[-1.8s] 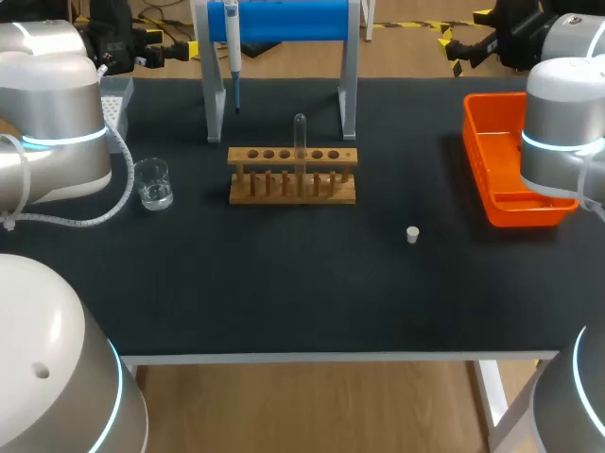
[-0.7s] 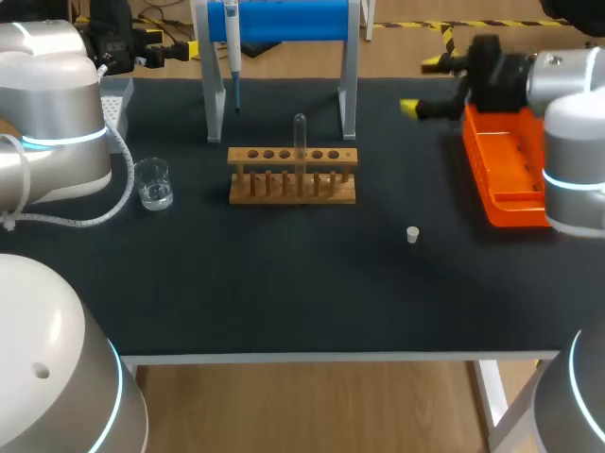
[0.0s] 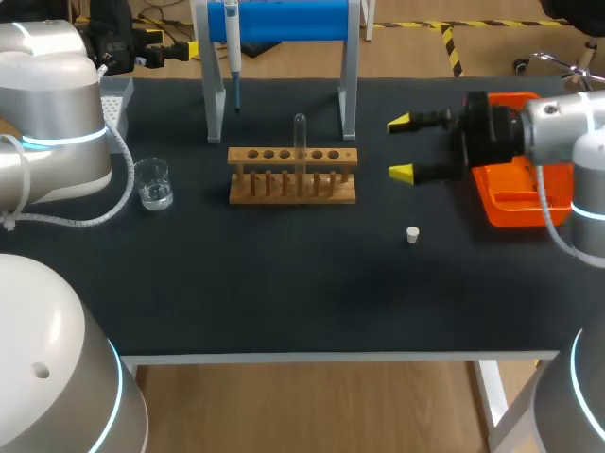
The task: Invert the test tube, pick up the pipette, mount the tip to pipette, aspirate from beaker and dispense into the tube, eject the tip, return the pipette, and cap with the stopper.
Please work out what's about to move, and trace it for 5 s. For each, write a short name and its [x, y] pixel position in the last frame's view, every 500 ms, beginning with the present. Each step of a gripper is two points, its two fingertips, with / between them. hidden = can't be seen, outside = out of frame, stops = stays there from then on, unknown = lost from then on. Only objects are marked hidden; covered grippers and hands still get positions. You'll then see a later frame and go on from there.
robot's left gripper: [164, 35]/[195, 45] [175, 37]/[204, 51] [229, 95]/[253, 121] [231, 130]/[256, 157] stops
robot's right gripper: [387, 170]/[385, 131] [380, 174]/[376, 134] [380, 174]/[377, 134] [380, 174]/[377, 134] [380, 174]/[377, 134] [356, 153]/[353, 114] [325, 143]/[319, 109] [307, 146]/[299, 114] [299, 150]/[290, 120] [293, 151]/[283, 121] [289, 147]/[283, 124]

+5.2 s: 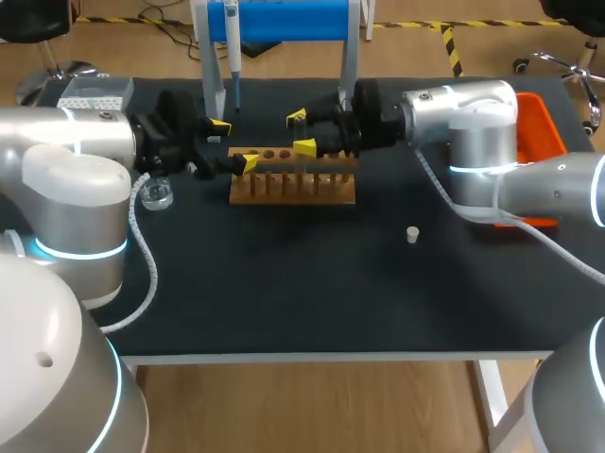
clear glass test tube: [300, 156] [300, 156] [300, 156] [301, 155] [302, 150] [302, 143] [303, 133] [307, 123] [315, 114] [322, 105] [329, 102]
robot's right gripper: [290, 146]/[283, 124] [289, 144]/[284, 127] [287, 139]/[285, 132] [287, 138]/[285, 131] [288, 132]/[286, 125] [290, 124]/[288, 117] [290, 112]/[289, 105] [297, 94]/[295, 87] [316, 84]/[314, 76] [315, 79]/[314, 73] [306, 70]/[306, 70]

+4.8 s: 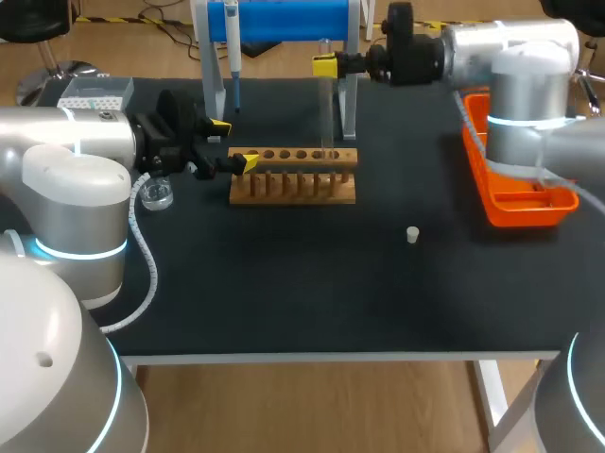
clear glass test tube: [326, 99] [332, 105] [339, 112] [345, 118] stops
robot's left gripper: [231, 129]/[256, 156] [231, 129]/[256, 156] [231, 129]/[256, 156] [231, 129]/[256, 156] [231, 129]/[256, 156] [231, 129]/[256, 156] [231, 129]/[256, 156] [248, 108]/[270, 144] [262, 107]/[272, 156] [266, 99]/[276, 153] [272, 102]/[285, 155]
robot's right gripper: [309, 67]/[309, 64] [304, 71]/[305, 74] [310, 73]/[311, 80] [322, 75]/[321, 84] stops

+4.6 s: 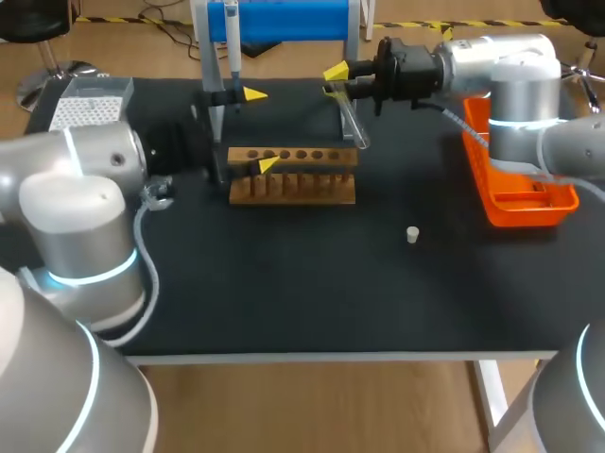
robot's left gripper: [267, 100]/[278, 154] [277, 104]/[288, 155] [300, 106]/[301, 150] [325, 105]/[323, 151] [361, 106]/[358, 151] [376, 113]/[372, 151] [370, 109]/[367, 141] [367, 106]/[363, 130] [367, 117]/[365, 126] stops
robot's right gripper: [321, 78]/[320, 88] [321, 78]/[320, 88] [321, 78]/[320, 88] [321, 78]/[320, 88] [321, 78]/[320, 88] [321, 78]/[320, 88] [321, 78]/[320, 88] [321, 78]/[320, 88] [321, 78]/[320, 88] [321, 71]/[320, 95] [341, 55]/[336, 91]

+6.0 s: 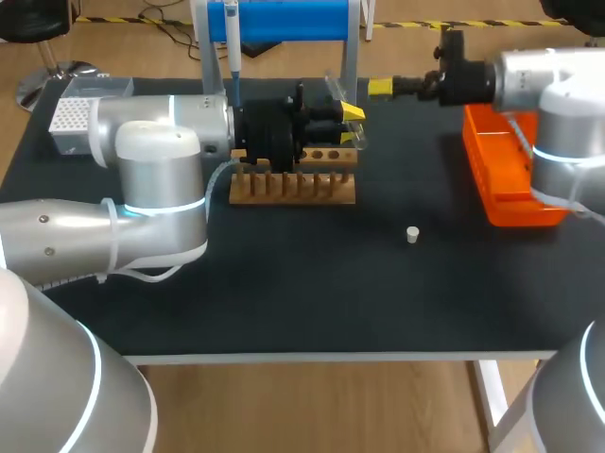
clear glass test tube: [346, 110] [346, 110] [346, 110] [346, 110] [346, 110] [346, 110] [338, 113] [326, 111] [321, 95] [319, 91] [308, 97]
robot's left gripper: [365, 119]/[363, 129] [365, 119]/[363, 129] [365, 119]/[363, 129] [365, 119]/[363, 129] [365, 119]/[363, 129] [365, 119]/[363, 129] [364, 119]/[363, 129] [344, 110]/[344, 122] [334, 88]/[335, 99] [332, 82]/[333, 94] [318, 71]/[320, 79]
robot's right gripper: [366, 86]/[365, 90] [375, 134]/[376, 114] [363, 158]/[363, 127] [347, 162]/[355, 132] [341, 180]/[353, 147] [336, 182]/[349, 152] stops

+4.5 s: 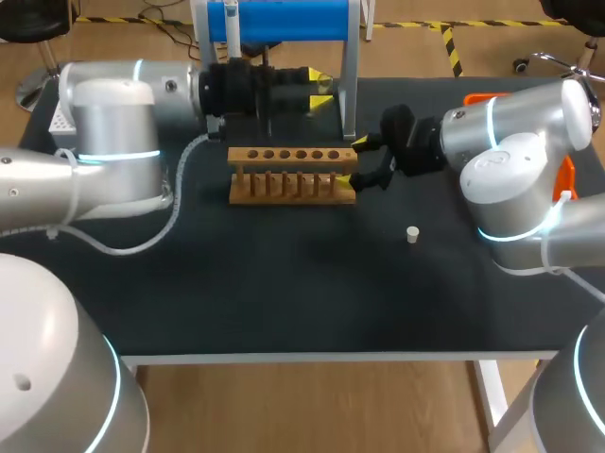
clear glass test tube: [319, 91] [308, 97] [305, 95] [302, 92] [298, 89] [297, 92] [297, 95] [298, 100] [300, 105] [299, 108] [298, 110]
robot's left gripper: [332, 82]/[333, 94] [318, 71]/[320, 79] [313, 67]/[315, 73] [310, 65]/[311, 71] [306, 60]/[307, 66] [306, 66]/[309, 72] [305, 70]/[309, 76] [308, 75]/[312, 81] [307, 80]/[310, 86] [306, 87]/[309, 92] [306, 88]/[309, 93]

